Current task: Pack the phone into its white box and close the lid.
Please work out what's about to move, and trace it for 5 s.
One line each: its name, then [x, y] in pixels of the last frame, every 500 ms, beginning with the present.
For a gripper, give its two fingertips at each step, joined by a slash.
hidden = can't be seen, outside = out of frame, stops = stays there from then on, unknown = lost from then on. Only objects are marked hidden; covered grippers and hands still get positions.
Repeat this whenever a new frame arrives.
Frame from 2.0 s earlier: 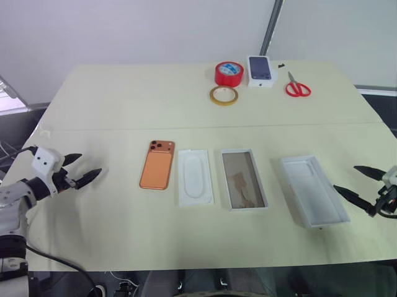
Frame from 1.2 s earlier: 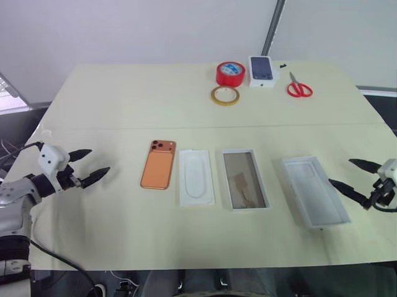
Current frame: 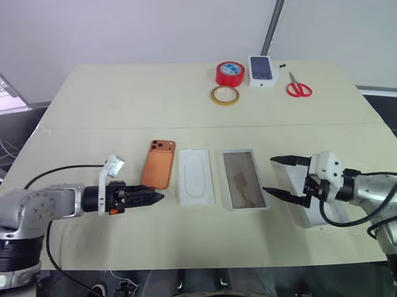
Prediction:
white insert tray: [196, 177] [196, 177] [200, 176] [193, 164] [193, 156] [197, 151] [201, 149] [207, 155] [212, 163] stops
white box base with brown interior: [245, 179] [245, 179] [247, 180] [247, 180] [239, 176] [225, 168] [219, 166] [218, 166] [216, 166] stops
left gripper: [156, 189]/[164, 196] [188, 194]/[194, 192] [188, 194]/[191, 193] [181, 182]/[183, 181] [180, 175]/[183, 173] [184, 170]/[187, 168] [188, 168]/[190, 167] [192, 164]/[197, 166] [193, 157]/[205, 161] [169, 146]/[183, 161] [150, 145]/[166, 158]
right gripper: [270, 159]/[262, 188] [269, 157]/[259, 184] [269, 153]/[259, 181] [259, 166]/[250, 195] [234, 186]/[233, 209] [217, 189]/[216, 198] [220, 176]/[217, 196] [237, 160]/[232, 183] [236, 150]/[231, 169] [213, 159]/[214, 161] [203, 164]/[203, 165]

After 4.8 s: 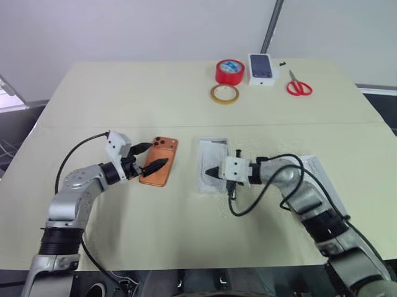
left gripper: [153, 144]/[169, 159] [146, 145]/[163, 157] [144, 150]/[155, 155] [148, 159]/[153, 157] [154, 162]/[161, 159] [159, 161]/[166, 158] [166, 160]/[173, 157] [165, 159]/[170, 156] [163, 162]/[167, 160] [164, 164]/[167, 162] [162, 162]/[165, 160]
right gripper: [205, 171]/[205, 173] [200, 152]/[200, 154] [189, 146]/[189, 148] [176, 155]/[176, 158] [174, 155]/[174, 158] [177, 154]/[177, 157] [176, 154]/[176, 157] [175, 154]/[175, 157] [175, 154]/[175, 157] [176, 154]/[176, 157] [173, 146]/[173, 148]

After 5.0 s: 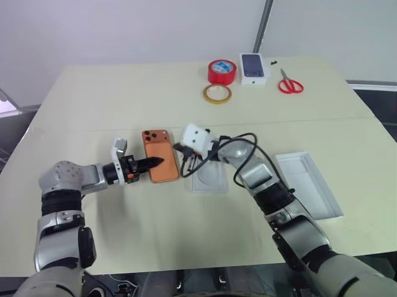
orange phone: [161, 156] [165, 154] [168, 153] [170, 155] [172, 156] [173, 157] [174, 156] [183, 155] [187, 156] [193, 160] [200, 166]
white insert tray: [210, 165] [212, 164] [213, 164] [213, 164] [213, 164] [213, 164] [208, 166] [200, 165] stops
white box base with brown interior: [210, 166] [212, 165] [213, 165] [213, 165] [213, 165] [213, 165] [208, 168] [200, 167] stops
left gripper: [162, 161]/[164, 160] [166, 160]/[169, 158] [169, 160]/[172, 158] [171, 162]/[173, 161] [173, 163]/[175, 161] [174, 163]/[177, 161] [175, 163]/[177, 161] [184, 162]/[186, 160] [187, 163]/[190, 161] [189, 164]/[192, 162] [190, 164]/[194, 163]
right gripper: [172, 145]/[173, 147] [197, 174]/[200, 188] [209, 187]/[212, 204] [207, 190]/[208, 199] [208, 185]/[208, 194] [209, 189]/[209, 197] [208, 193]/[208, 196] [197, 190]/[197, 195] [216, 167]/[214, 190] [227, 159]/[223, 184] [235, 156]/[229, 179]

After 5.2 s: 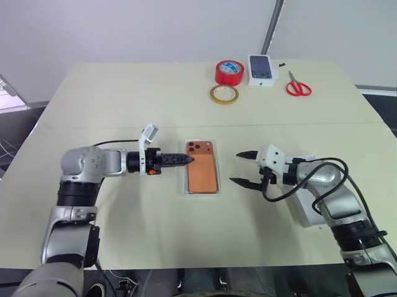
orange phone: [201, 166] [201, 166] [213, 170] [234, 177] [252, 184] stops
white insert tray: [201, 166] [201, 166] [213, 170] [234, 177] [252, 184] stops
white box base with brown interior: [201, 168] [201, 168] [213, 170] [234, 178] [252, 184] stops
left gripper: [189, 161]/[195, 159] [175, 161]/[175, 163] [195, 171]/[195, 172] [215, 179]/[215, 180] [231, 186]/[231, 187] [216, 173]/[218, 182] [201, 160]/[205, 177] [189, 149]/[194, 174] [187, 159]/[190, 187] [189, 166]/[190, 197] [194, 167]/[198, 196]
right gripper: [236, 155]/[229, 178] [231, 161]/[231, 163] [230, 168]/[230, 170] [250, 175]/[250, 177] [267, 180]/[267, 182] [277, 179]/[271, 185] [287, 178]/[275, 187] [297, 188]/[280, 199] [301, 196]/[287, 194] [306, 199]/[287, 205] [301, 190]/[282, 197]

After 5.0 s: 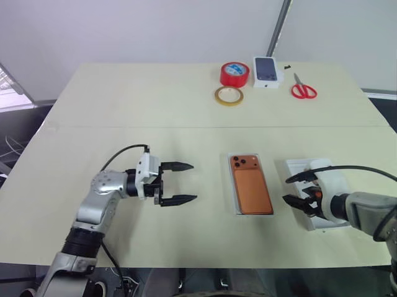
white box lid with phone picture: [318, 194] [313, 194] [307, 180] [279, 126] [234, 134] [222, 164] [222, 169] [224, 174] [233, 177] [245, 183] [246, 183]
left gripper: [194, 167]/[198, 196] [194, 165]/[198, 194] [194, 162]/[198, 192] [192, 156]/[198, 184] [190, 150]/[198, 176] [189, 146]/[198, 171] [199, 155]/[205, 172] [215, 172]/[215, 174] [223, 167]/[223, 169] [231, 170]/[231, 171] [223, 166]/[223, 168]
right gripper: [301, 190]/[282, 197] [295, 199]/[294, 209] [288, 184]/[290, 191] [264, 127]/[265, 131] [227, 137]/[229, 141] [216, 165]/[219, 168] [216, 167]/[218, 171] [218, 169]/[220, 173] [233, 165]/[235, 169] [259, 165]/[261, 168] [279, 163]/[277, 166]

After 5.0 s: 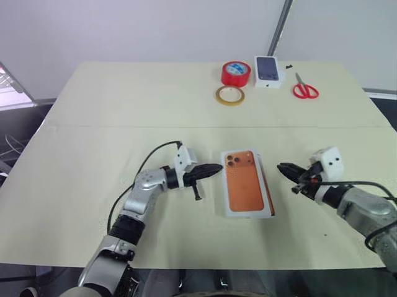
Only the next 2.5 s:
white box lid with phone picture: [246, 183] [251, 183] [252, 183] stops
left gripper: [223, 166]/[223, 168] [228, 178]/[228, 180] [230, 176]/[230, 177] [230, 174]/[230, 175] [234, 164]/[234, 165] [238, 145]/[238, 147]
right gripper: [279, 163]/[277, 166] [269, 174]/[269, 176] [270, 176]/[270, 178] [271, 177]/[270, 179] [272, 171]/[271, 173] [272, 156]/[272, 158]

